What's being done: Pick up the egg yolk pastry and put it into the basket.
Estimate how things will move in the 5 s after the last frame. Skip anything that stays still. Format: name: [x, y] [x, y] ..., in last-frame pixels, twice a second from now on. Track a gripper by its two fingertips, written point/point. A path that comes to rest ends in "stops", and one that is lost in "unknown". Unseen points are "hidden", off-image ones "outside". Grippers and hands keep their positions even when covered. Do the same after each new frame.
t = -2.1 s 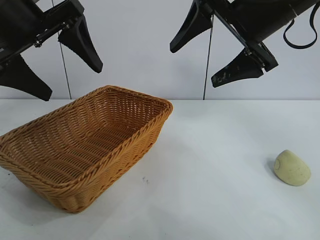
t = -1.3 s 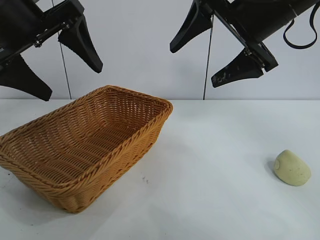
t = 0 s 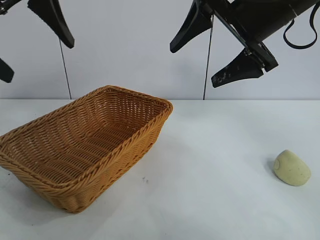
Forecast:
brown wicker basket: [86, 146] [86, 146] [86, 146] [86, 146] [86, 146] [86, 146] [86, 146] [101, 125] [107, 116] [121, 130] [125, 142]
left gripper: [10, 79]/[72, 46] [0, 75]/[31, 61] [0, 139]/[35, 121] [0, 164]/[48, 136] [5, 189]/[53, 158] [15, 212]/[51, 181] [34, 198]/[40, 183] [33, 157]/[43, 148] [27, 135]/[40, 131] [41, 137]/[54, 137] [46, 143]/[60, 145]

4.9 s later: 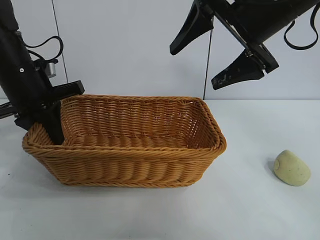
left gripper: [46, 142]/[59, 144] [48, 149]/[62, 152] [30, 160]/[82, 149] [26, 129]/[76, 120] [19, 91]/[67, 90] [6, 73]/[23, 72] outside outside outside outside outside
right gripper: [172, 53]/[214, 86] [172, 53]/[214, 86] [172, 53]/[214, 86] [172, 53]/[214, 86] [172, 53]/[214, 86] [172, 53]/[214, 86] [172, 53]/[214, 86] [172, 53]/[214, 86] [172, 52]/[214, 86] [184, 54]/[227, 81] [233, 62]/[283, 72]

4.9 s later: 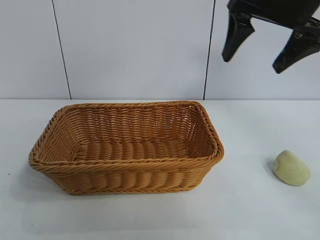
pale yellow egg yolk pastry: [291, 169] [291, 169] [291, 169] [291, 169] [293, 168] [289, 117] [283, 82] [210, 87] [157, 121] [136, 149] [136, 152]
right gripper: [226, 60]/[277, 71] [268, 73]/[318, 78] [259, 133]/[310, 139] [265, 159]/[316, 161] [283, 166]/[302, 161] [281, 116]/[298, 110] [276, 81]/[294, 74] [203, 87]/[220, 79] [150, 122]/[165, 114] [133, 133]/[152, 127] [140, 96]/[172, 91]

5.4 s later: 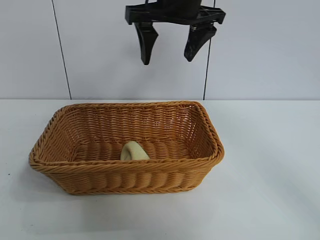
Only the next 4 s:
right gripper: [146, 64]/[189, 61] [226, 57]/[267, 54] [260, 55]/[302, 53] [284, 70]/[319, 70] outside outside outside outside outside

